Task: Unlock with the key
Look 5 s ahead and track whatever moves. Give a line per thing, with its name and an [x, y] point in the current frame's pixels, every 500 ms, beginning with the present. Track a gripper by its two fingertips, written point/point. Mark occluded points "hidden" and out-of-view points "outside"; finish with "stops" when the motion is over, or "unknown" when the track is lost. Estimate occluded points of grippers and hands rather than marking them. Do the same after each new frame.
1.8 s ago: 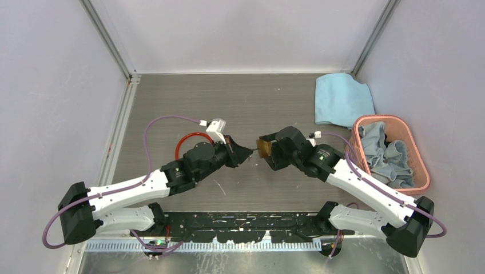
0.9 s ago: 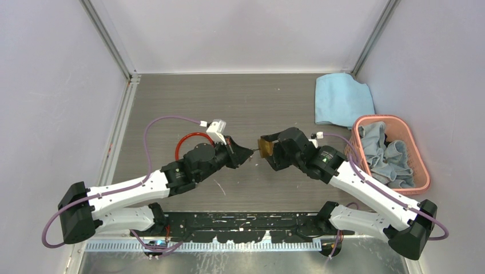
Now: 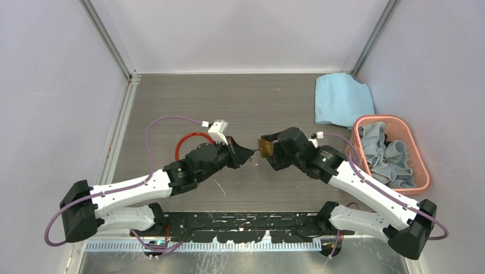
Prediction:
brass padlock: [269, 148] [268, 148] [268, 148] [267, 148] [267, 148] [267, 147] [267, 147] [266, 147] [266, 148] [264, 153] [264, 156]
silver padlock keys on a ring: [253, 153] [253, 153] [254, 153] [254, 153] [255, 153] [255, 153] [255, 152] [255, 153] [254, 155] [254, 159] [254, 163]
robot's left gripper: [252, 151]/[252, 151] [251, 150]/[252, 150] [253, 150]/[254, 150] [255, 150]/[255, 150] [256, 150]/[257, 150] [256, 149]/[257, 150] [256, 148]/[256, 149] [256, 149]/[256, 150] [255, 150]/[255, 151] [250, 157]/[252, 160] [244, 158]/[254, 177]
robot's right gripper: [263, 138]/[267, 156] [261, 138]/[265, 156] [261, 139]/[265, 157] [260, 140]/[264, 158] [260, 140]/[265, 157] [260, 139]/[265, 157] [260, 138]/[265, 156] [259, 139]/[265, 157] [258, 140]/[265, 158] [254, 146]/[262, 163] [256, 148]/[265, 164]

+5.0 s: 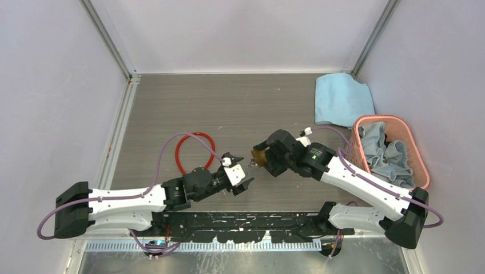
brass padlock: [263, 157] [274, 154] hidden hidden [277, 174] [271, 166] [262, 154] [256, 145] [254, 140] stops
silver padlock keys on a ring: [253, 163] [267, 163] [279, 167] [282, 179] [277, 185] [270, 180] [263, 169] [257, 159] [255, 155] stops
robot's left gripper: [244, 158]/[254, 177] [231, 159]/[246, 179] [204, 161]/[225, 175] [195, 163]/[217, 175] [195, 162]/[217, 174] [195, 162]/[217, 173] [195, 162]/[216, 173] [194, 161]/[216, 173] [194, 162]/[216, 173] [190, 163]/[213, 172] [175, 166]/[198, 166]
robot's right gripper: [256, 148]/[265, 164] [267, 146]/[277, 161] [280, 153]/[292, 165] [284, 165]/[298, 177] [274, 173]/[290, 181] [265, 165]/[281, 171] [256, 157]/[272, 160] [248, 148]/[264, 147] [244, 143]/[263, 141] [242, 133]/[263, 131] [244, 144]/[266, 141]

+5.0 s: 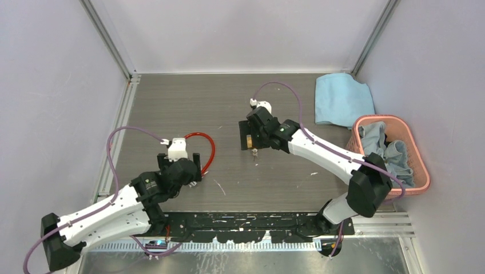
red cable lock: [196, 159] [196, 159] [196, 159] [196, 158] [201, 155] [201, 156] [204, 156] [210, 156] [221, 157] [229, 157] [233, 159]
robot's left gripper: [175, 166]/[198, 166] [171, 178]/[190, 171] [171, 180]/[187, 170] [179, 168]/[188, 162] [180, 166]/[188, 160] [186, 161]/[187, 161] [182, 164]/[183, 163] [191, 159]/[192, 159] [201, 159]/[202, 159] [212, 160]/[213, 159] [208, 162]/[219, 159]
robot's right gripper: [244, 145]/[266, 141] [246, 160]/[269, 155] [249, 163]/[271, 159] [248, 164]/[271, 160] [249, 164]/[272, 159] [251, 165]/[273, 160] [252, 165]/[274, 160] [254, 165]/[276, 160] [242, 173]/[262, 168] [240, 173]/[260, 169] [246, 171]/[267, 168]

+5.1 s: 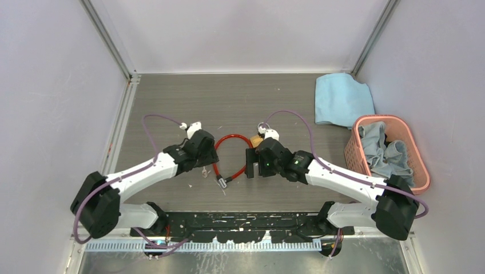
small silver cable-lock keys: [205, 173] [206, 173] [208, 173] [209, 173] [210, 173] [210, 173] [211, 175] [213, 178] [212, 178] [221, 174] [229, 169]
robot's left gripper: [205, 160]/[216, 156] [198, 170]/[208, 168] [201, 172]/[208, 171] [205, 169]/[208, 169] [207, 169]/[207, 169] [202, 171]/[209, 170] [209, 171]/[210, 170] [207, 172]/[208, 172] [206, 174]/[207, 174] [220, 168]/[221, 168] [233, 158]/[233, 159]
robot's right gripper: [246, 171]/[267, 168] [237, 170]/[258, 167] [237, 172]/[257, 168] [238, 172]/[258, 168] [239, 172]/[258, 168] [238, 172]/[257, 168] [238, 172]/[257, 168] [238, 172]/[257, 168] [232, 173]/[251, 169] [226, 177]/[240, 169] [232, 175]/[237, 169]

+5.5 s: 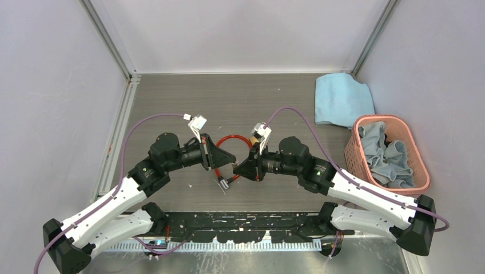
small silver cable-lock keys: [235, 165] [238, 166] [240, 168] [242, 171] [245, 176] [247, 181] [247, 181] [247, 181] [247, 180] [246, 181] [246, 174]
robot's left gripper: [235, 157]/[235, 157] [233, 157]/[235, 158] [225, 161]/[232, 167] [230, 168]/[234, 175] [246, 178]/[247, 193] [249, 169]/[252, 183] [250, 176]/[251, 182] [251, 178]/[251, 179] [247, 179]/[248, 180] [246, 176]/[247, 178] [248, 173]/[248, 174]
robot's right gripper: [234, 171]/[235, 170] [239, 170]/[239, 169] [241, 174]/[242, 173] [253, 180]/[254, 180] [254, 182]/[255, 182] [250, 187]/[251, 188] [248, 188]/[249, 189] [246, 186]/[246, 187] [239, 173]/[252, 182] [251, 171]/[260, 168] [245, 160]/[249, 156]

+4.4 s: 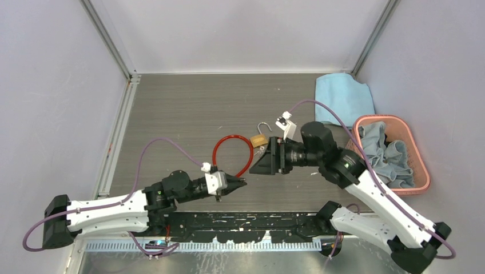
small silver cable-lock keys: [246, 182] [246, 174] [245, 171] [243, 167] [243, 166] [240, 162] [241, 166] [241, 173] stops
robot's left gripper: [246, 179]/[247, 180] [248, 174]/[248, 175] [249, 169]/[249, 170] [248, 165]/[248, 166] [247, 163]/[247, 164] [246, 160]/[247, 165] [239, 157]/[241, 164] [239, 161]/[240, 164] [238, 166]/[238, 167] [239, 168]/[240, 168] [236, 161]/[236, 162]
robot's right gripper: [250, 170]/[260, 169] [246, 162]/[250, 158] [241, 159]/[242, 156] [241, 160]/[242, 158] [241, 159]/[241, 158] [240, 160]/[240, 159] [242, 162]/[243, 161] [242, 167]/[242, 167] [242, 170]/[242, 170] [242, 169]/[242, 169] [238, 160]/[242, 152]

